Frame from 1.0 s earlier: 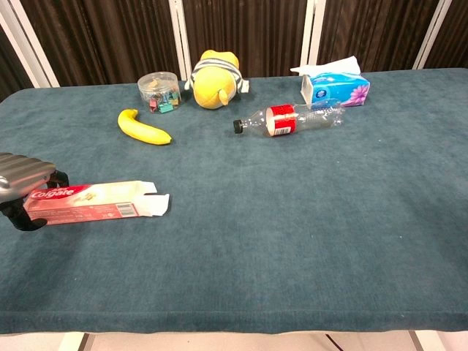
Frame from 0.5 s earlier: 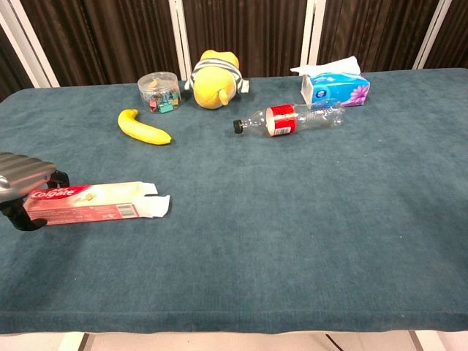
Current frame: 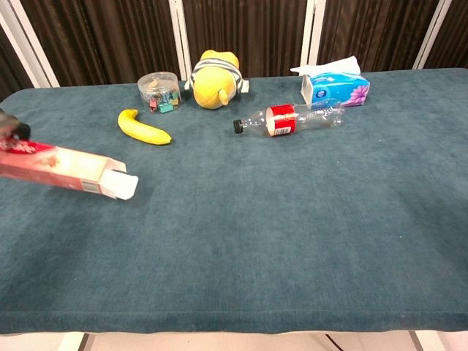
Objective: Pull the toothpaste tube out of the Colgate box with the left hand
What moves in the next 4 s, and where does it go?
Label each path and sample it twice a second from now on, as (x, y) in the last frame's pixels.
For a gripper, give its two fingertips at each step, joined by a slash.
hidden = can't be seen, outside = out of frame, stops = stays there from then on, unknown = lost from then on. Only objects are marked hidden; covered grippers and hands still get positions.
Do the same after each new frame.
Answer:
pink Colgate toothpaste box: (57, 167) (40, 154) (33, 142) (28, 125) (35, 101) (48, 127) (49, 183) (47, 212) (47, 212)
pink Colgate toothpaste tube: hidden hidden hidden (84, 164) (84, 168) (79, 184) stops
left gripper: (0, 174)/(22, 140) (0, 150)/(1, 113) outside outside outside outside (0, 211)/(15, 173) (0, 218)/(29, 157) outside

